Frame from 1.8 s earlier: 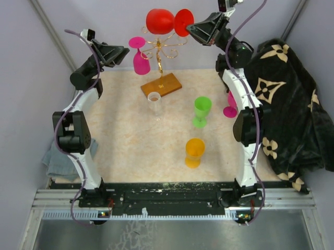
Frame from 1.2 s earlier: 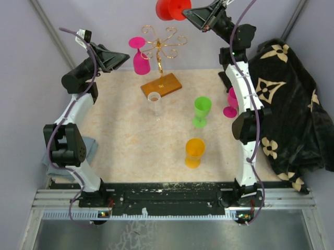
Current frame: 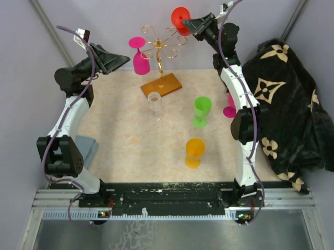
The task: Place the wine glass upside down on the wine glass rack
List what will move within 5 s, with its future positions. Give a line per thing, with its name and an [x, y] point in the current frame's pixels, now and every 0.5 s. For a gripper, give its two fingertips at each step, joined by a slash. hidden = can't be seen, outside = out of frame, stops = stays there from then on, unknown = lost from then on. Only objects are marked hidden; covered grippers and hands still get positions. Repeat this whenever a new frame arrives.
red wine glass: [182, 21] [183, 22] [185, 27] [184, 32] [180, 37] [177, 41] [177, 44] [179, 45] [183, 46] [186, 47] [187, 47]
robot's right gripper: [182, 22]/[182, 22] [184, 22]/[184, 22] [186, 26]/[186, 26] [185, 32]/[185, 32] [183, 35]/[183, 35] [178, 38]/[178, 38] [177, 43]/[177, 43] [180, 40]/[181, 40] [185, 43]/[185, 43] [188, 41]/[189, 41] [189, 42]/[189, 42]

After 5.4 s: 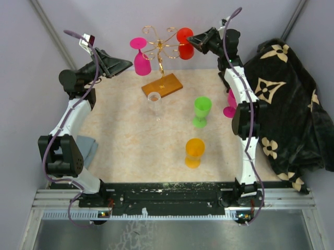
red wine glass: [186, 44] [188, 54] stops
robot's left gripper: [132, 63]/[130, 62] [132, 63]/[130, 62] [132, 63]/[131, 63] [132, 63]/[131, 63] [134, 65]/[133, 64] [145, 75]/[147, 74] [157, 83]/[160, 82] [152, 82]/[155, 82] [144, 84]/[148, 84] [147, 91]/[152, 92] [145, 94]/[150, 95]
robot's right gripper: [188, 39]/[188, 39] [189, 37]/[190, 40] [190, 43]/[192, 46] [191, 42]/[192, 45] [195, 44]/[197, 47] [202, 64]/[205, 66] [202, 90]/[205, 91] [193, 100]/[197, 100] stops

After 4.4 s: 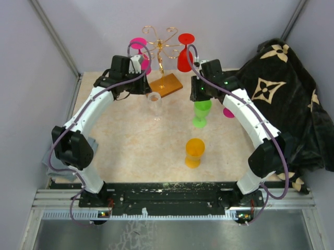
clear wine glass: [156, 106] [156, 106] [156, 106] [156, 107] [158, 109] [157, 103] [154, 94] [148, 82] [143, 71] [140, 56] [138, 50]
robot's left gripper: [147, 91]/[151, 91] [146, 94]/[150, 94] [149, 98]/[153, 99] [151, 99]/[152, 99] [151, 99]/[152, 100] [150, 100]/[151, 100] [144, 87]/[145, 87] [138, 78]/[138, 78] [134, 66]/[134, 66] [128, 51]/[128, 51] [127, 47]/[126, 47]
robot's right gripper: [191, 98]/[195, 98] [191, 101]/[195, 101] [192, 101]/[195, 101] [192, 101]/[195, 101] [192, 102]/[196, 101] [193, 99]/[197, 99] [195, 91]/[199, 91] [188, 84]/[192, 84] [179, 76]/[181, 76] [179, 64]/[177, 64] [180, 54]/[176, 54]

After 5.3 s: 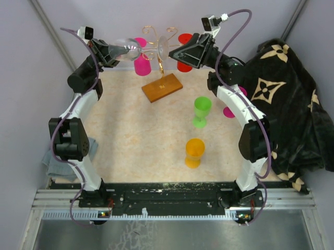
clear wine glass: [138, 49] [138, 52] [137, 54] [137, 56] [149, 53] [165, 50] [177, 54] [183, 64] [184, 68] stops
robot's left gripper: [126, 47]/[126, 47] [127, 49]/[127, 49] [129, 51]/[128, 51] [131, 51]/[125, 50] [128, 55]/[123, 53] [128, 57]/[123, 55] [124, 58]/[120, 56] [123, 59]/[119, 57] [124, 61]/[120, 60] stops
robot's right gripper: [172, 54]/[168, 53] [168, 53]/[164, 52] [164, 53]/[164, 53] [164, 54]/[163, 54] [175, 47]/[175, 47] [182, 45]/[182, 45] [189, 43]/[189, 43] [192, 51]/[192, 51] [190, 55]/[190, 55] stops

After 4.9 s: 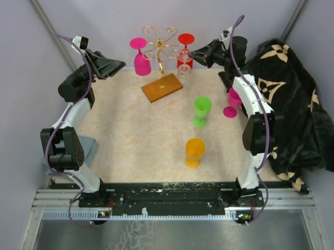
clear wine glass: [184, 68] [182, 63] [179, 58] [174, 59] [167, 62] [170, 64] [175, 63] [177, 64] [176, 68] [175, 71] [176, 71]
robot's right gripper: [189, 54]/[189, 54] [186, 51]/[186, 51] [183, 47]/[183, 47] [177, 45]/[177, 46] [172, 50]/[172, 50] [174, 50]/[174, 50] [181, 52]/[181, 52] [183, 52]/[183, 52] [182, 54]/[182, 54] stops

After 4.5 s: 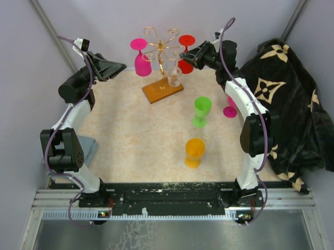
pink wine glass: [235, 101] [235, 101] [235, 101] [235, 101] [235, 101] [235, 101] [235, 101] [234, 102] [233, 94] [230, 71] [225, 44]
robot's left gripper: [125, 65]/[121, 64] [125, 65]/[121, 64] [125, 65]/[122, 64] [126, 66]/[123, 64] [131, 72]/[129, 70] [133, 76]/[132, 74] [133, 76]/[133, 75] [133, 77]/[133, 75] [133, 77]/[133, 75] [133, 73]/[133, 72] [137, 66]/[136, 64]
robot's right gripper: [181, 55]/[181, 56] [180, 54]/[182, 57] [182, 58]/[184, 62] [198, 63]/[200, 67] [217, 63]/[222, 66] [222, 88]/[228, 89] [226, 91]/[232, 92] [225, 94]/[231, 95] [228, 96]/[228, 96] [224, 73]/[224, 73] [225, 43]/[225, 43]

